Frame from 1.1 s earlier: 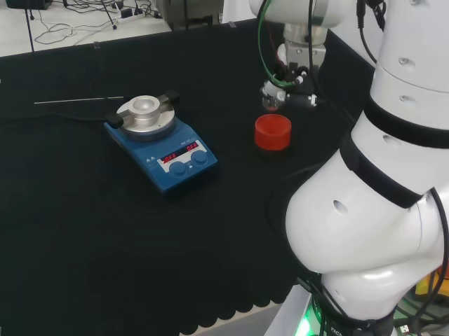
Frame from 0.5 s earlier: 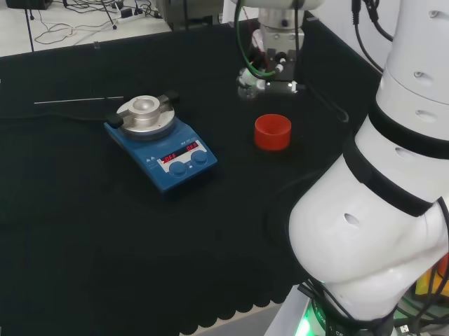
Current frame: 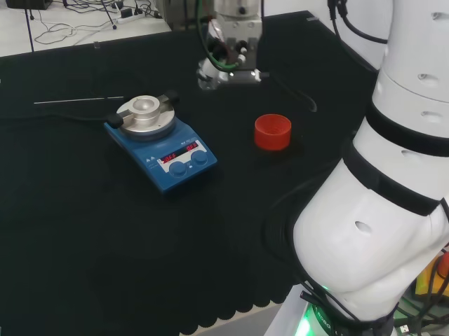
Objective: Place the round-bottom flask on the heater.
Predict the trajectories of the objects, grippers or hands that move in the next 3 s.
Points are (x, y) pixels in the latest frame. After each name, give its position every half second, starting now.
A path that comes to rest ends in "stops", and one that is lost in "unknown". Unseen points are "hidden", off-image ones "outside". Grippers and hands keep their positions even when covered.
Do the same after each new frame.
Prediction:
glass round-bottom flask: (208, 78) (178, 66) (165, 76) (151, 87) (143, 95) (144, 99) (143, 100)
robot's hand: (210, 72) (178, 58) (145, 64) (140, 82) (144, 86) (143, 89) (144, 92)

